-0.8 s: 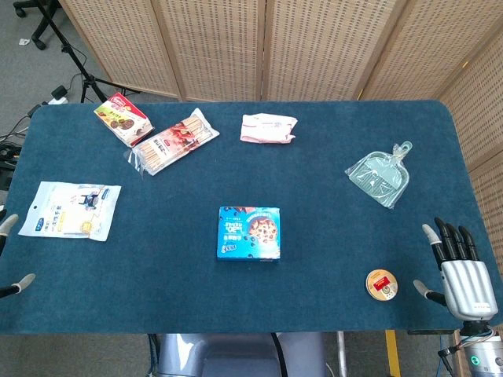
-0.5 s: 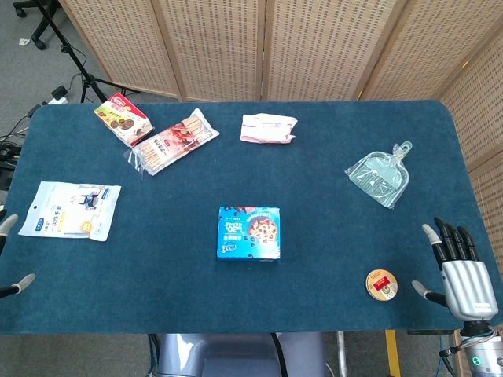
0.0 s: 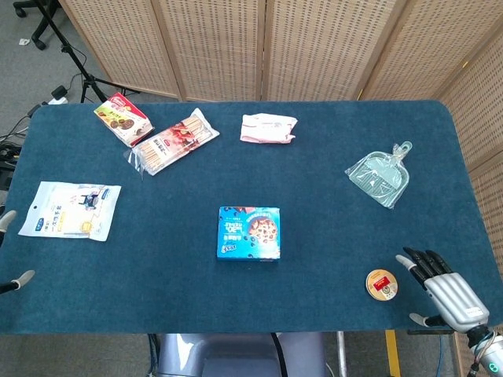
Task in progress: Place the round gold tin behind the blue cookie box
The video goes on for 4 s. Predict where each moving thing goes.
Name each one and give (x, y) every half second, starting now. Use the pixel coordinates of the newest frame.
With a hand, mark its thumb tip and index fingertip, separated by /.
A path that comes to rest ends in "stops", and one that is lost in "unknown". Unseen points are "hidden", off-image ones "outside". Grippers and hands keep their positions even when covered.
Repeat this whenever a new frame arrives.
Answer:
round gold tin: (382, 285) (382, 285) (379, 285) (357, 262) (315, 214) (275, 187) (261, 189) (255, 189) (255, 189)
left robot hand: (33, 272)/(15, 212) (32, 271)/(12, 211) (32, 271)/(13, 211) (32, 271)/(13, 210) (32, 267)/(13, 207) (30, 260)/(9, 201) (27, 257)/(4, 204) (27, 257)/(4, 200) (29, 257)/(5, 199)
right robot hand: (411, 316)/(397, 257) (401, 312)/(380, 259) (389, 305)/(372, 264) (363, 280)/(351, 243) (319, 231)/(310, 196) (278, 202)/(271, 170) (263, 202)/(255, 161) (257, 197)/(246, 149) (324, 207)/(312, 156)

